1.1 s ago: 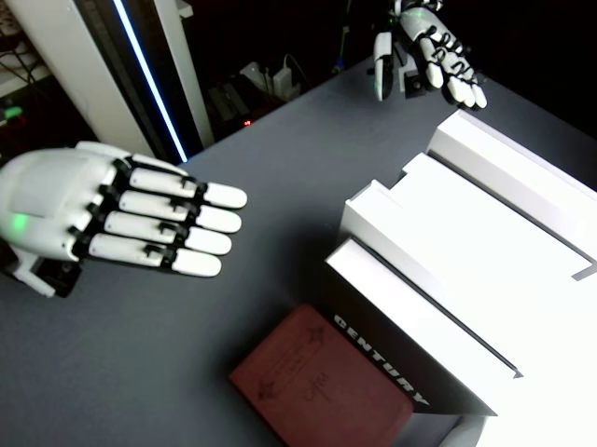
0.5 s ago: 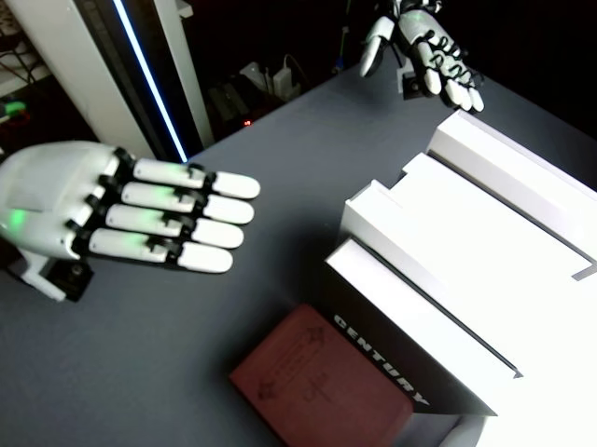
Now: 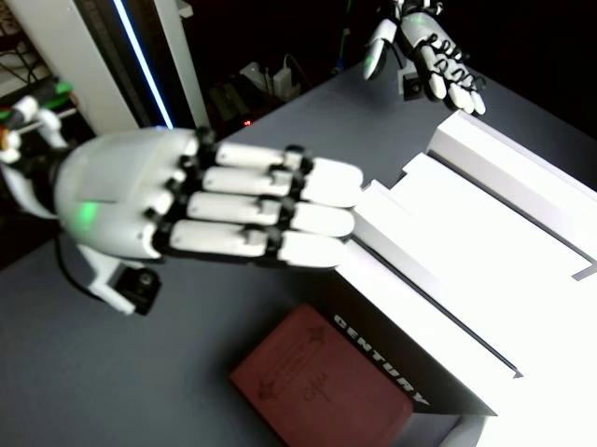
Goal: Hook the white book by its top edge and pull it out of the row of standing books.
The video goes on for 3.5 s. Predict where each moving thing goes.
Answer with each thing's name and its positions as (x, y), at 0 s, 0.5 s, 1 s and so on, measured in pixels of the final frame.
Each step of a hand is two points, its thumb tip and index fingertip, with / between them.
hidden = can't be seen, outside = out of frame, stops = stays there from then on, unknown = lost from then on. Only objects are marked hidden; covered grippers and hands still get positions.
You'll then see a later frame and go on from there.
white book with dark cover panel: (427, 296) (427, 296) (405, 275) (377, 248) (336, 230) (314, 232) (307, 232) (307, 232)
left robot hand: (266, 175)/(360, 177) (307, 177)/(404, 191) (284, 157)/(370, 173) (246, 133)/(316, 147) (199, 118)/(259, 140) (174, 120)/(224, 151) (166, 124)/(209, 153) (140, 148)/(168, 174)
right robot hand: (368, 77)/(440, 97) (368, 84)/(436, 106) (369, 84)/(439, 105) (370, 81)/(442, 102) (373, 77)/(446, 96) (375, 76)/(449, 93) (376, 76)/(451, 93) (376, 69)/(454, 83)

